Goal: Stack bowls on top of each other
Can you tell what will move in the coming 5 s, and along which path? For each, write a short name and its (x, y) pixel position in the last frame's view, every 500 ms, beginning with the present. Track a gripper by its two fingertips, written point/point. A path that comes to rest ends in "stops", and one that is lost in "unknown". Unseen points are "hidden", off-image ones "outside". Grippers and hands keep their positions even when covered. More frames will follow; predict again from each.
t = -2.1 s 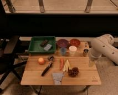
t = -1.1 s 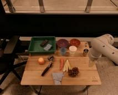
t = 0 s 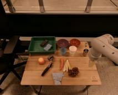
robot's right gripper: (91, 67)/(88, 56) (89, 66)/(87, 55) (84, 59)/(83, 48) (84, 58)/(83, 47) (85, 56)/(85, 45) (86, 55)/(85, 45) (83, 52)/(82, 43) (82, 49)/(81, 40) (82, 49)/(81, 40) (83, 49)/(81, 40) (82, 48)/(80, 40)

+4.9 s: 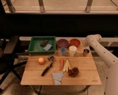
red bowl: (75, 43) (75, 43) (75, 42) (76, 40) (76, 39) (74, 35) (68, 34) (63, 36) (64, 39) (64, 42) (63, 43)
robot's right gripper: (82, 48)/(80, 40) (80, 49)/(78, 41) (78, 50)/(75, 42) (77, 48)/(76, 44) (77, 44)/(77, 43) (76, 40)/(76, 39) (70, 39)/(69, 39) (66, 44)/(64, 39) (68, 48)/(64, 39) (68, 47)/(64, 39) (71, 43)/(68, 34)

